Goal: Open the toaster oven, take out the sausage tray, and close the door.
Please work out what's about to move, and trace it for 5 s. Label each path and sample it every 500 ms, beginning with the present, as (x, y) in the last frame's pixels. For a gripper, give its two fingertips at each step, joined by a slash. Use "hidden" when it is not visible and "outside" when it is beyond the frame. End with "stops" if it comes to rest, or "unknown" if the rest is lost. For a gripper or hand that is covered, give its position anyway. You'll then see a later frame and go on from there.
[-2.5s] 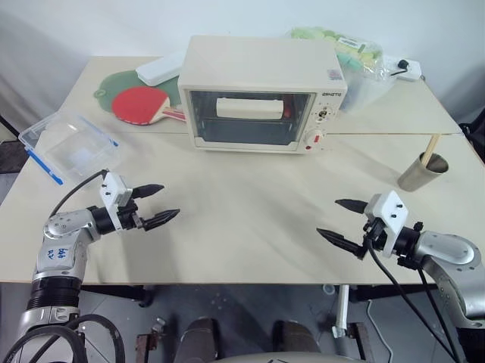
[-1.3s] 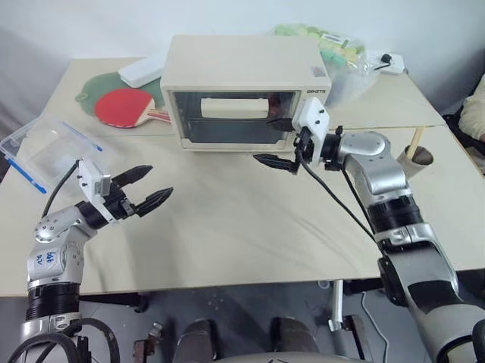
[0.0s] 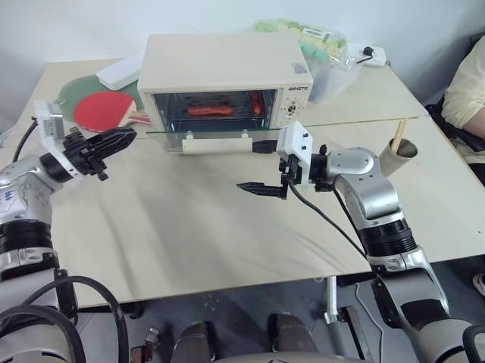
glass oven door with white handle: (216, 141) (219, 152) (228, 163) (231, 174) (224, 176) stops
metal baking tray: (217, 104) (218, 104) (227, 104) (231, 104) (221, 104) stops
thick red sausage: (211, 111) (212, 111) (221, 110) (224, 110) (215, 110) stops
slim red sausage: (256, 102) (258, 103) (266, 103) (270, 103) (261, 102) stops
left gripper: (133, 129)/(137, 134) (157, 138)/(163, 143) (177, 154)/(183, 157) (186, 181)/(189, 182) (177, 177)/(183, 180) (154, 164)/(167, 173) (137, 158)/(164, 170) (141, 158)/(167, 171) (140, 158)/(167, 171) (142, 158)/(169, 170) (144, 157)/(171, 169)
right gripper: (246, 147)/(236, 185) (252, 184)/(249, 222) (265, 210)/(270, 251) (251, 152)/(249, 191) (240, 124)/(240, 146) (236, 115)/(235, 136) (239, 106)/(238, 130) (239, 113)/(239, 131) (238, 108)/(238, 126) (236, 106)/(236, 125) (234, 103)/(235, 124)

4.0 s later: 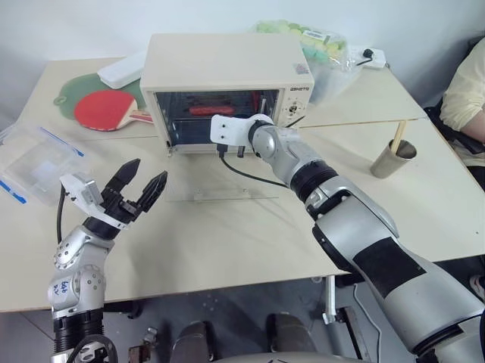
metal baking tray: (218, 104) (218, 104) (218, 104) (219, 104) (218, 104) (219, 103) (217, 104) (218, 107) (219, 110) (218, 114) (217, 119)
thick red sausage: (211, 110) (211, 110) (211, 110) (213, 110) (211, 110) (212, 110) (210, 110) (212, 115) (213, 121) (213, 117) (212, 112)
slim red sausage: (257, 102) (257, 102) (257, 102) (258, 102) (257, 102) (258, 102) (256, 102) (258, 105) (260, 107) (259, 111) (258, 115)
right gripper: (238, 108)/(238, 126) (236, 106)/(236, 125) (234, 103)/(235, 124) (238, 101)/(238, 123) (246, 97)/(244, 119) (241, 109)/(241, 118) (238, 109)/(238, 116) (236, 108)/(237, 118) (233, 107)/(236, 119) (238, 114)/(240, 125) (240, 123)/(241, 130)

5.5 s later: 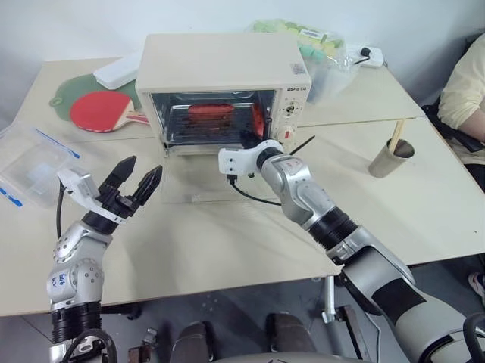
glass oven door with white handle: (218, 177) (218, 177) (219, 177) (223, 176) (229, 175) (231, 175) (232, 175) (233, 175) (234, 175) (236, 175) (238, 176)
metal baking tray: (216, 123) (216, 131) (218, 141) (215, 159) (212, 157) (213, 160) (214, 162) (215, 171) (208, 179) (187, 185) (165, 191)
thick red sausage: (211, 109) (211, 116) (212, 126) (203, 144) (199, 144) (203, 159) (204, 163) (206, 171) (199, 179) (180, 186) (161, 192)
slim red sausage: (258, 120) (260, 128) (262, 138) (256, 147) (255, 142) (250, 146) (249, 148) (249, 157) (242, 163) (222, 166) (201, 168)
left gripper: (136, 155)/(162, 166) (130, 154)/(155, 164) (129, 154)/(152, 165) (139, 159)/(156, 170) (156, 166)/(166, 167) (169, 173)/(174, 166) (172, 177)/(175, 172) (174, 179)/(176, 175) (167, 188)/(169, 184) (148, 198)/(150, 194) (129, 208)/(130, 204)
right gripper: (240, 132)/(241, 136) (240, 141)/(241, 145) (242, 151)/(243, 156) (242, 164)/(245, 169) (242, 161)/(244, 166) (245, 164)/(247, 168) (246, 165)/(247, 169) (245, 174)/(247, 179) (253, 182)/(255, 191) (275, 184)/(273, 204) (297, 187)/(292, 216)

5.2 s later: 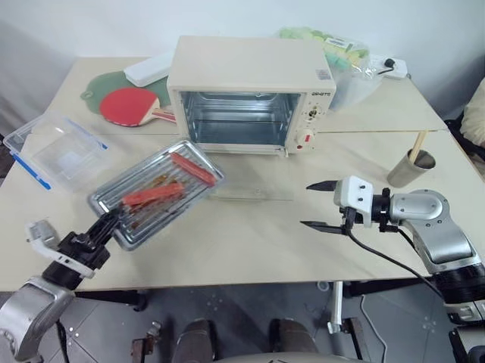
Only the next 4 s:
glass oven door with white handle: (239, 176) (242, 175) (239, 170) (234, 141) (239, 120) (248, 120) (257, 120) (248, 120) (232, 119)
metal baking tray: (157, 194) (103, 200) (82, 201) (95, 207) (128, 219) (184, 211) (240, 203) (244, 200) (233, 201)
thick red sausage: (153, 194) (103, 202) (84, 204) (97, 209) (129, 219) (185, 208) (240, 198) (246, 194) (235, 192)
slim red sausage: (193, 169) (139, 171) (116, 176) (127, 181) (159, 194) (219, 196) (279, 198) (282, 198) (270, 197)
left gripper: (121, 213)/(122, 208) (71, 227)/(70, 223) (52, 232)/(51, 228) (68, 236)/(67, 233) (99, 243)/(99, 239) (152, 222)/(154, 217) (204, 201)/(208, 195) (207, 197)/(215, 186) (184, 200)/(193, 188)
right gripper: (305, 188)/(299, 222) (293, 200)/(291, 220) (279, 194)/(279, 196) (280, 152)/(280, 154) (276, 149)/(276, 151) (290, 162)/(290, 165) (304, 176)/(304, 178) (310, 179)/(310, 181) (312, 182)/(312, 185)

